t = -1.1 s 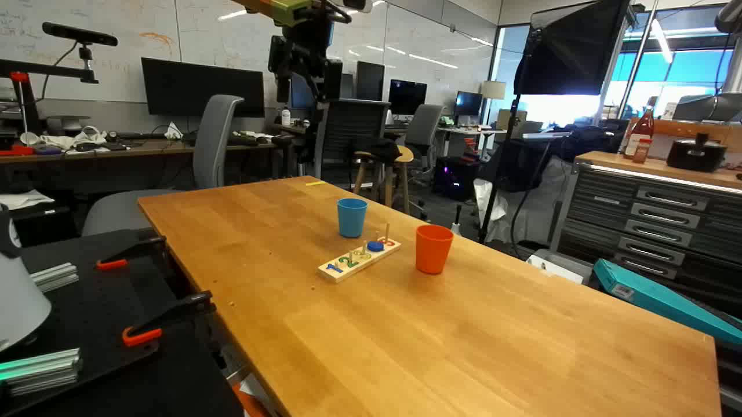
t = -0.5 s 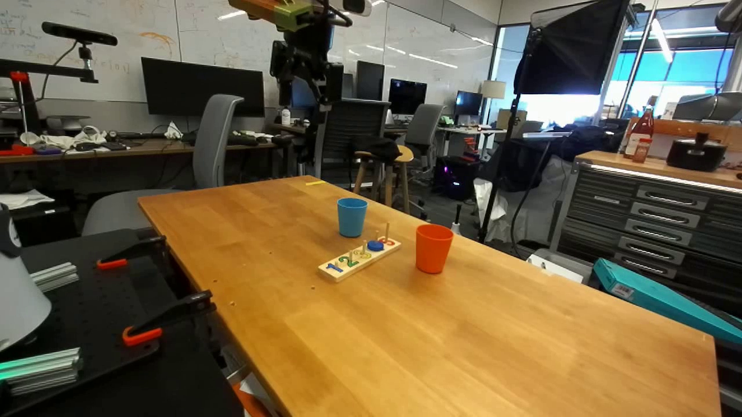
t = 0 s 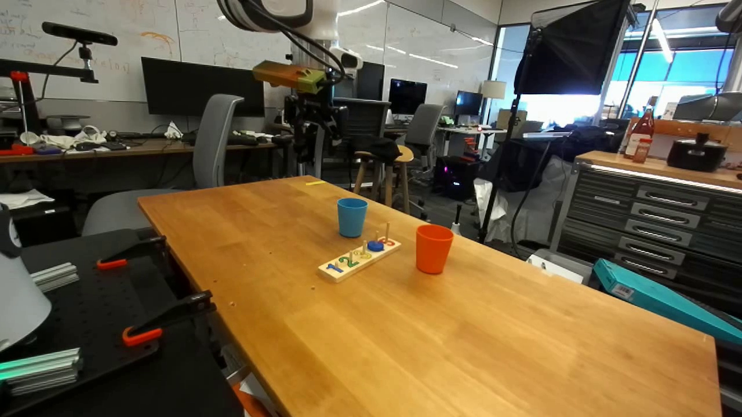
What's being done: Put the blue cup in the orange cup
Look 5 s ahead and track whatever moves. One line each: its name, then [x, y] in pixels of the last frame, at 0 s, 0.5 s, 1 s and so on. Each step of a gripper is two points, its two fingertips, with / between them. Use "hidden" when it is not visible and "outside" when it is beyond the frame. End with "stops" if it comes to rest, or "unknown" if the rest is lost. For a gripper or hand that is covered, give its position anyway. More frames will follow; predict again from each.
blue cup: [351, 218] [351, 218] [352, 216] [351, 214] [350, 212] [350, 212] [349, 212] [357, 206] [391, 194] [430, 180] [442, 192]
gripper: [331, 155]/[300, 145] [349, 190]/[319, 183] [356, 209]/[328, 202] [358, 205]/[330, 199] [347, 199]/[320, 192] [350, 202]/[324, 195] [343, 211]/[332, 208] [346, 204]/[345, 203] [381, 185]/[380, 185] [421, 178]/[419, 178] [432, 191]/[430, 191]

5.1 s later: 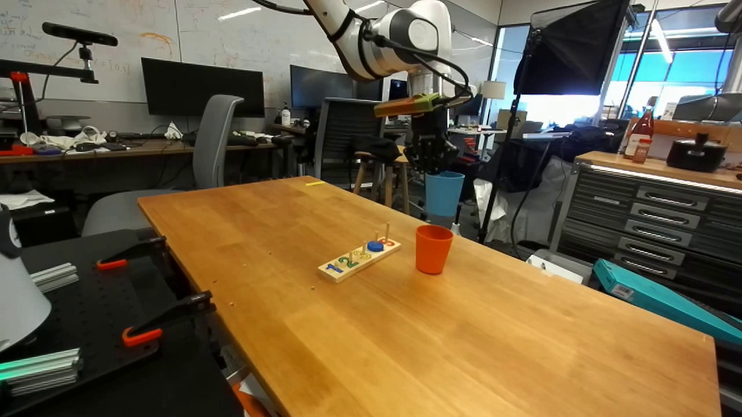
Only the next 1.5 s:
blue cup: [443, 193] [441, 209] [436, 234] [435, 237]
gripper: [432, 193]/[431, 192] [431, 207]/[429, 207] [432, 214]/[421, 212] [418, 184]/[390, 179]

